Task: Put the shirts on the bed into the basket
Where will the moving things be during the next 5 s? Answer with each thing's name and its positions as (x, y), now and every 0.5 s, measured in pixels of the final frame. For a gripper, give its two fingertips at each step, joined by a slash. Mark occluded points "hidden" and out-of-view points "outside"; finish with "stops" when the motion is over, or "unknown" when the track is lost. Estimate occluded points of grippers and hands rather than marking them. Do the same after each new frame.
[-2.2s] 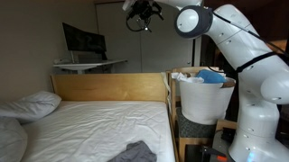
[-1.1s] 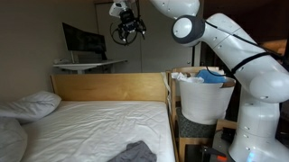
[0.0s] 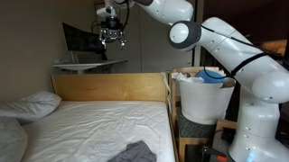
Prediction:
gripper: (107, 49)/(121, 50) (106, 50)/(121, 51) (105, 73)/(120, 70) (105, 102)/(120, 92) (111, 118)/(122, 103) (112, 118)/(123, 103) (113, 140)/(123, 121) outside outside outside outside

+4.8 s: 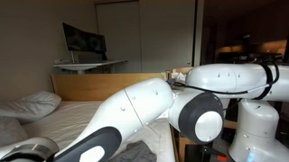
gray shirt: (133, 157) (133, 157) (133, 157) (133, 157) (133, 157) (133, 157) (132, 158) (130, 159) (125, 155) (114, 145) (111, 123)
gripper: outside outside outside outside outside outside outside outside (118, 155)/(120, 154) (113, 122)/(114, 122) (116, 121)/(117, 121)

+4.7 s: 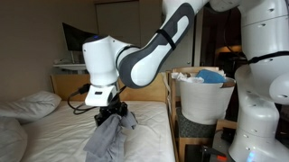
gray shirt: (109, 140) (112, 109) (114, 83) (115, 76) (121, 73) (134, 64) (160, 53) (173, 48) (181, 49) (193, 52) (201, 58)
gripper: (115, 126)/(115, 125) (117, 103)/(117, 103) (118, 70)/(119, 70) (118, 65)/(119, 65) (118, 64)/(118, 64) (130, 54)/(130, 54) (165, 44)/(165, 43) (177, 36)/(178, 36) (181, 36)/(181, 36) (202, 37)/(203, 37) (203, 53)/(203, 53)

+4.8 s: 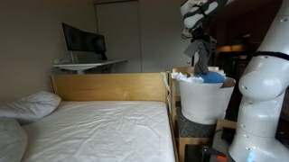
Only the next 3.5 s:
gray shirt: (200, 54) (202, 64) (204, 73) (205, 77) stops
gripper: (203, 47)/(203, 47) (201, 56)/(204, 55) (198, 56)/(206, 53) (197, 54)/(208, 51) (183, 48)/(193, 47) (175, 47)/(187, 44) (178, 43)/(191, 40) (182, 39)/(195, 38)

